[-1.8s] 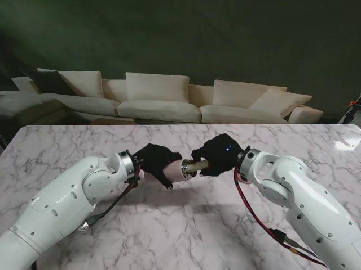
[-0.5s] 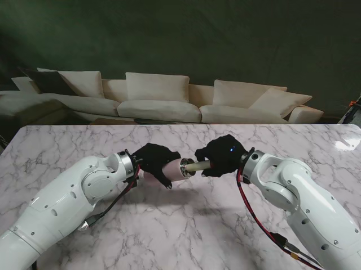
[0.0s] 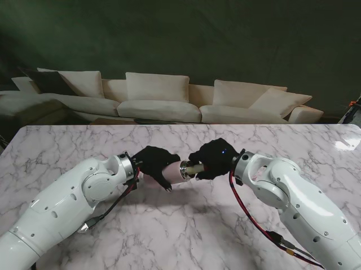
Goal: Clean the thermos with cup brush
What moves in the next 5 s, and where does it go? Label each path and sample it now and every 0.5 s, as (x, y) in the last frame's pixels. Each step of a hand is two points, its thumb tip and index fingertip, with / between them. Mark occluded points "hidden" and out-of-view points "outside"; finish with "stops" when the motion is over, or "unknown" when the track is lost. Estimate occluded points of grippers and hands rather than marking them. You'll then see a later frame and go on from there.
sponge cup brush with red handle end: (186, 170) (191, 168) (185, 170) (185, 170) (191, 167) (186, 168) (186, 168) (189, 169) (198, 167) (213, 166) (230, 163)
right robot hand: (197, 178)/(192, 163) (202, 177)/(199, 161) (196, 178)/(191, 162) (195, 177)/(193, 162) (201, 174)/(200, 159) (195, 175)/(194, 160) (195, 176)/(194, 160) (199, 176)/(198, 161) (207, 176)/(207, 160) (222, 175)/(223, 160) (237, 174)/(241, 158)

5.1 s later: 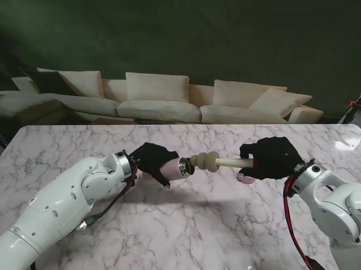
sponge cup brush with red handle end: (234, 163) (247, 168) (237, 186) (235, 188) (235, 192) (235, 196) stops
right robot hand: (240, 174)/(244, 157) (251, 179)/(258, 164) (241, 196)/(248, 183) (239, 197)/(245, 186) (239, 204)/(246, 192) (238, 205)/(245, 195) (240, 197)/(248, 188) (244, 183)/(250, 170) (243, 182)/(246, 166) (242, 185)/(242, 165) (243, 186)/(239, 167)

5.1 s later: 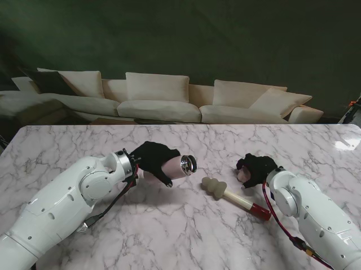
pink thermos lid: (249, 174) (248, 173) (249, 173) (248, 166) (235, 159) (215, 156) (207, 154) (203, 155) (199, 156) (197, 159) (194, 160)
right robot hand: (244, 186)/(239, 168) (242, 184)/(239, 170) (242, 184)/(241, 169) (241, 178)/(240, 163) (228, 170)/(226, 153) (209, 168)/(207, 150) (199, 165)/(198, 147) (195, 165)/(195, 147) (191, 165)/(192, 148) (190, 166)/(190, 150) (182, 161)/(188, 148)

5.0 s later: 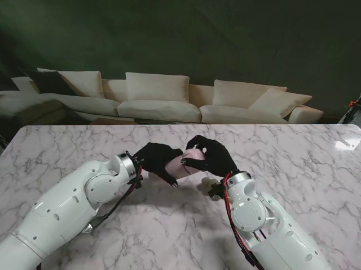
right robot hand: (182, 161)/(188, 148) (183, 154)/(186, 139) (187, 149)/(189, 129) (197, 153)/(194, 131) (211, 164)/(198, 141) (214, 169)/(197, 144) (204, 172)/(193, 146) (192, 174)/(190, 143) (192, 175)/(185, 141) (201, 180)/(190, 144) (196, 174)/(192, 148)

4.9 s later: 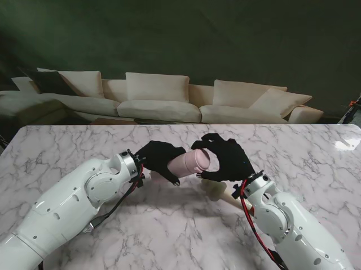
right robot hand: (198, 175)/(192, 147) (188, 167)/(192, 150) (188, 181)/(184, 138) (190, 175)/(191, 147) (185, 165)/(188, 141) (191, 179)/(192, 134) (193, 179)/(196, 145) (183, 168)/(195, 148) (190, 164)/(199, 135) (200, 164)/(199, 130) (215, 170)/(192, 149)

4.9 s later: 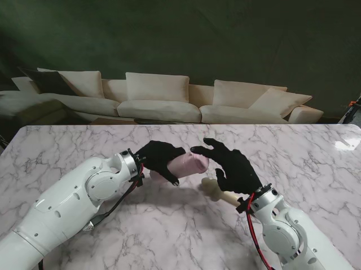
right robot hand: (217, 170)/(192, 149) (207, 171)/(191, 150) (197, 173)/(191, 151) (191, 170)/(190, 144) (196, 168)/(195, 134) (206, 174)/(199, 137) (206, 176)/(194, 146) (193, 176)/(192, 151) (183, 172)/(187, 140) (189, 180)/(189, 140) (190, 171)/(194, 144)

